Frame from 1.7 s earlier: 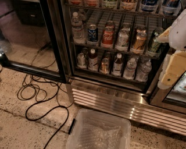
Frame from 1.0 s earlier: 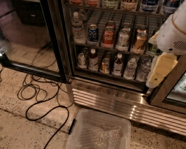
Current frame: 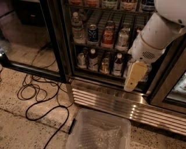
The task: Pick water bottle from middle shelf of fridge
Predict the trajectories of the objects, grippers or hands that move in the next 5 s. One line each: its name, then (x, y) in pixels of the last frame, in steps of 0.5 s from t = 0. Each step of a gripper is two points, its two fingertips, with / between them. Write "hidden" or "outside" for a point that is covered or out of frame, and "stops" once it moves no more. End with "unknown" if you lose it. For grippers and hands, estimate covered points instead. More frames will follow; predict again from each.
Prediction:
robot gripper with yellow fingers: (128, 90)/(128, 52) (108, 89)/(116, 58) (94, 88)/(105, 62) (92, 90)/(103, 63) (85, 90)/(96, 65) (74, 90)/(85, 67) (70, 88)/(81, 66) (67, 86)/(78, 65) (64, 79)/(75, 62) (65, 73)/(77, 59) (63, 65)/(76, 53)

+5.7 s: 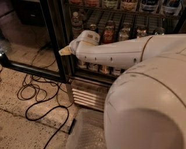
robot gripper with yellow fingers: (59, 53)/(73, 44) (59, 52)/(73, 45) (60, 56)/(72, 49) (80, 47)/(76, 52) (87, 43)/(78, 52) (84, 44)/(75, 53) (84, 44)/(75, 52) (86, 43)/(78, 52) (87, 42)/(81, 52) (90, 43)/(82, 52) (91, 45)/(82, 51)

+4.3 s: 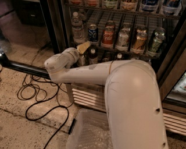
robot gripper with yellow fingers: (90, 43)/(82, 52) (91, 44)/(82, 51) (87, 43)/(77, 49) (82, 40)/(70, 45) (76, 37)/(63, 42) (75, 36)/(66, 39) (79, 35)/(69, 37) (82, 35)/(72, 37) (83, 36)/(71, 38) (82, 36)/(69, 38) (80, 35)/(69, 37)

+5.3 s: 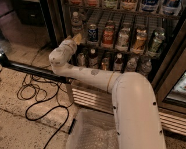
robot gripper with yellow fingers: (81, 33)/(70, 36) (82, 33)/(71, 35) (83, 33)/(73, 35) (84, 33)/(73, 35) (84, 33)/(72, 35) (84, 32)/(71, 35) (84, 33)/(71, 36) (84, 32)/(71, 34) (84, 29)/(71, 32) stops

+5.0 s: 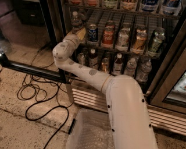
clear water bottle: (78, 28) (78, 28) (77, 28) (77, 28) (76, 29) (75, 27) (73, 25) (75, 24) (75, 24) (77, 24) (81, 26)
clear water bottle: (83, 22) (83, 22) (83, 22) (83, 22) (83, 22) (83, 22) (83, 22) (83, 23) (82, 23) (82, 24) (81, 26)
robot gripper with yellow fingers: (85, 28)/(72, 31) (84, 28)/(72, 31) (83, 28)/(72, 31) (83, 29)/(72, 30) (83, 29)/(71, 30) (82, 27)/(70, 28) (81, 24)/(69, 26) (82, 25)/(70, 25) (83, 26)/(71, 25) (84, 27)/(73, 25) (87, 29)/(76, 26)

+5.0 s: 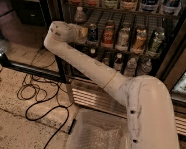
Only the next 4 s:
clear water bottle: (81, 26) (82, 28) (85, 31) (91, 42) (92, 47) (93, 49) (93, 53) (92, 55) (93, 58)
robot gripper with yellow fingers: (87, 29)/(76, 26) (89, 31)/(77, 28) (92, 36)/(81, 31) (95, 48)/(85, 42) (95, 52)/(86, 46) (96, 54)/(86, 48) (96, 58)/(87, 52) (95, 60)/(86, 54) (96, 63)/(86, 57)

